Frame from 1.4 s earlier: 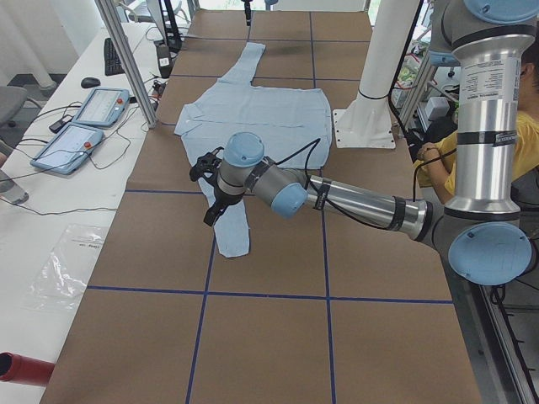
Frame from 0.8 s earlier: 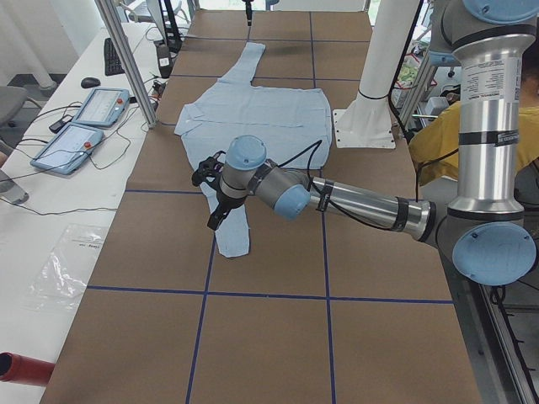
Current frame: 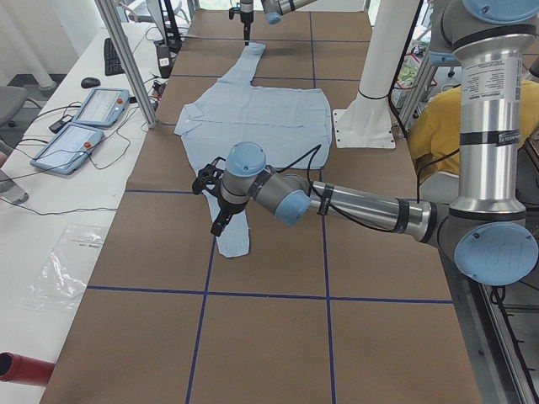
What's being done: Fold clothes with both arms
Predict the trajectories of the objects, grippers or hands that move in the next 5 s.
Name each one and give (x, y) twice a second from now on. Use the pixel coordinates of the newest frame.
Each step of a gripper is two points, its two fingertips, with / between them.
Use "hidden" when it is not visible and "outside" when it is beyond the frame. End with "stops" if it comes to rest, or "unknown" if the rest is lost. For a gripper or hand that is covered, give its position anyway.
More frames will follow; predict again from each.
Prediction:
robot's left gripper: (218, 232)/(233, 209) (217, 229)/(231, 206) (217, 228)/(231, 205) (217, 228)/(231, 205) (217, 228)/(231, 205) (217, 228)/(231, 205) (216, 227)/(231, 204) (213, 224)/(228, 202) (211, 223)/(225, 199) stops
robot's right gripper: (248, 46)/(249, 40) (249, 43)/(250, 38) (251, 44)/(252, 39) (252, 45)/(253, 40) (253, 45)/(253, 42) (253, 46)/(253, 45) (250, 46)/(250, 46) (244, 44)/(244, 44) (235, 66)/(235, 66) (219, 98)/(219, 98) (218, 118)/(218, 118)

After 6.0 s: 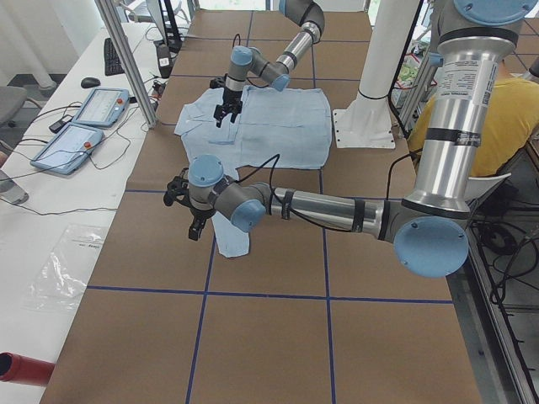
robot's left gripper: (198, 234)/(209, 211) (207, 232)/(217, 214) (216, 252)/(228, 231) (219, 260)/(228, 242) (220, 260)/(227, 245) (221, 261)/(228, 246) (224, 259)/(230, 246) (226, 260)/(230, 248) (230, 255)/(232, 250) (233, 233)/(233, 233) (222, 167)/(222, 167)
robot's right gripper: (219, 128)/(231, 124) (219, 124)/(231, 121) (219, 123)/(232, 119) (219, 122)/(231, 118) (220, 121)/(232, 117) (220, 120)/(232, 116) (221, 111)/(232, 108) (221, 108)/(232, 105) (222, 109)/(232, 106) (222, 106)/(233, 103) (229, 89)/(238, 86)

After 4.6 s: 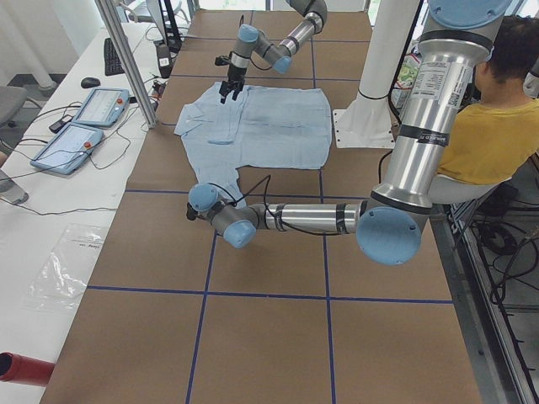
robot's left gripper: (231, 222)/(232, 222) (224, 154)/(224, 154) (239, 96)/(239, 96) (242, 80)/(242, 80) (250, 78)/(249, 66) (259, 96)/(258, 78) (254, 113)/(253, 94) stops
robot's right gripper: (223, 103)/(234, 100) (231, 86)/(239, 82) (236, 67)/(242, 61) (238, 63)/(243, 57) (241, 61)/(246, 55) (260, 74)/(266, 69) (297, 88)/(303, 82) (313, 92)/(320, 85) (314, 94)/(321, 88) (316, 94)/(321, 90) (318, 92)/(318, 92)

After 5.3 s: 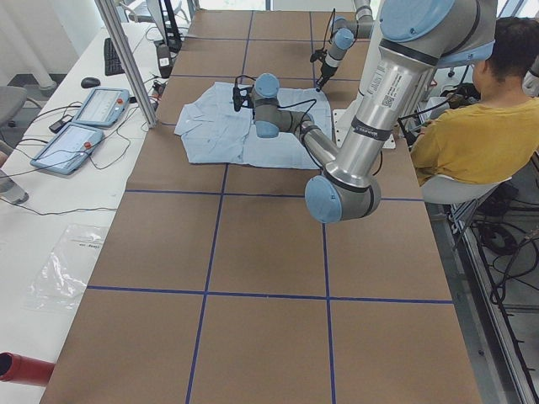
light blue long-sleeved shirt: (255, 126) (255, 126) (255, 126) (255, 126) (255, 126) (255, 126) (255, 126) (254, 124) (252, 123) (249, 121) (241, 121)
robot's left gripper: (255, 119)/(254, 100) (284, 134)/(282, 117) (305, 152)/(302, 137) (317, 164)/(314, 150) (320, 169)/(317, 156) (321, 170)/(318, 159) (320, 165)/(320, 164) (321, 147)/(321, 147) (322, 131)/(322, 131) (311, 125)/(311, 125) (281, 119)/(281, 119)
robot's right gripper: (318, 92)/(318, 92) (315, 89)/(315, 89) (315, 89)/(315, 89) (315, 89)/(315, 89) (315, 89)/(315, 89) (315, 89)/(315, 89) (315, 89)/(315, 89) (314, 86)/(314, 86) (314, 82)/(314, 82) (306, 75)/(306, 75) (290, 67)/(290, 67)

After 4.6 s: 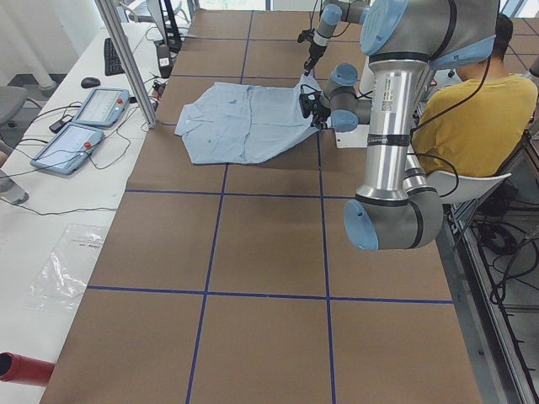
light blue long-sleeved shirt: (248, 121) (239, 121) (231, 121) (228, 121) (226, 121) stops
robot's left gripper: (307, 123)/(307, 123) (275, 119)/(275, 119) (260, 120)/(260, 120) (240, 132)/(240, 132) (223, 141)/(223, 141) (210, 149)/(210, 149) (200, 154)/(200, 154) (197, 155)/(197, 155) (193, 156)/(193, 156) (193, 159)/(193, 153) (194, 162)/(195, 150)
robot's right gripper: (303, 74)/(303, 74) (286, 66)/(286, 66) (270, 62)/(271, 62) (253, 62)/(253, 62) (238, 68)/(238, 68) (229, 77)/(229, 77) (225, 80)/(225, 80) (222, 81)/(222, 81) (221, 80)/(221, 80) (219, 81)/(221, 79) (216, 81)/(225, 72)

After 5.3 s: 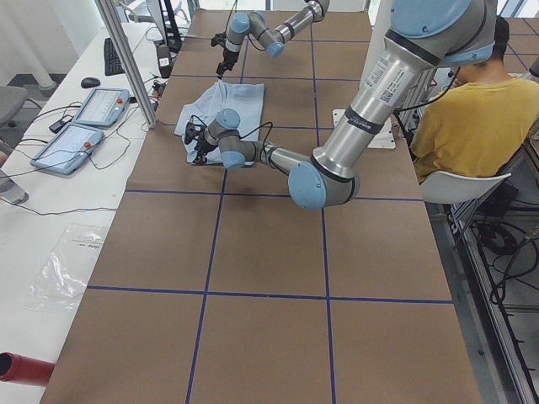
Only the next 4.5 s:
light blue long-sleeved shirt: (221, 123) (221, 123) (221, 123) (221, 123) (221, 123) (221, 123) (239, 118) (256, 112) (274, 107) (293, 104)
robot's left gripper: (196, 162)/(197, 150) (194, 163)/(197, 151) (193, 163)/(196, 151) (193, 163)/(196, 150) (193, 163)/(196, 151) (193, 164)/(196, 151) (194, 164)/(197, 152) (194, 161)/(197, 149) (202, 149)/(205, 136) (238, 143)/(238, 128)
robot's right gripper: (226, 78)/(236, 71) (240, 79)/(252, 75) (250, 86)/(262, 83) (258, 88)/(270, 85) (260, 89)/(270, 85) (261, 88)/(267, 86) (261, 84)/(261, 84) (281, 79)/(281, 79) (331, 89)/(331, 89) (359, 89)/(361, 84)

